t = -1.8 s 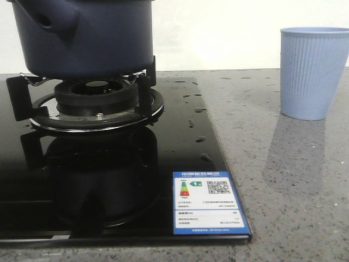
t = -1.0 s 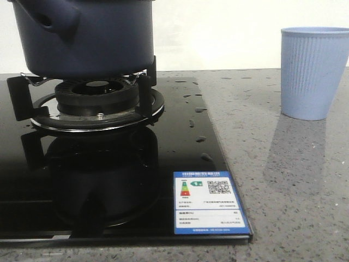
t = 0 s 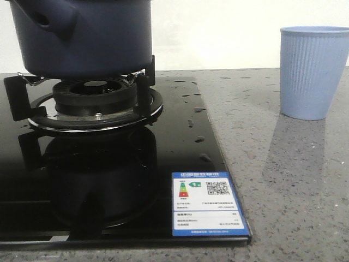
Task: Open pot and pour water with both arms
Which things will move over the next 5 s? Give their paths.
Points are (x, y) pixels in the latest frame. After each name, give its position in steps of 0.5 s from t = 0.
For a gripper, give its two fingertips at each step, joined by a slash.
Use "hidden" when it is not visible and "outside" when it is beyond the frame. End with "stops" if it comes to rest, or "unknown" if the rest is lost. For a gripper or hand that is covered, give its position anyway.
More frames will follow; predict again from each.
right gripper: outside outside outside outside outside outside outside outside outside (332, 46)/(339, 47) (328, 35)/(333, 38)

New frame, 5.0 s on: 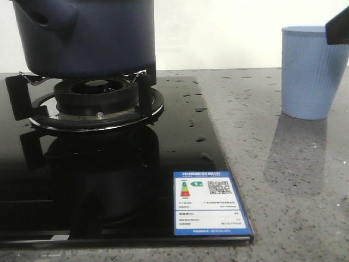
light blue ribbed cup: (312, 71) (312, 71) (303, 70) (299, 69) (299, 68) (299, 68) (292, 64) (285, 60) hidden hidden hidden
right gripper: (328, 35)/(333, 38) (303, 49)/(308, 48) (287, 50)/(295, 49) (280, 51)/(289, 50) (280, 52)/(288, 50) (270, 62)/(280, 58) (265, 58)/(275, 54) (260, 53)/(271, 51) outside outside outside

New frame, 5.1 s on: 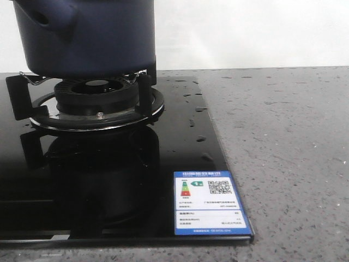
light blue ribbed cup: hidden hidden hidden hidden hidden hidden hidden (320, 41) (315, 48) (313, 60) (315, 70)
right gripper: outside outside outside outside outside outside outside (299, 34)/(304, 36) (295, 41)/(300, 42) (291, 33)/(300, 33) (288, 11)/(305, 12)

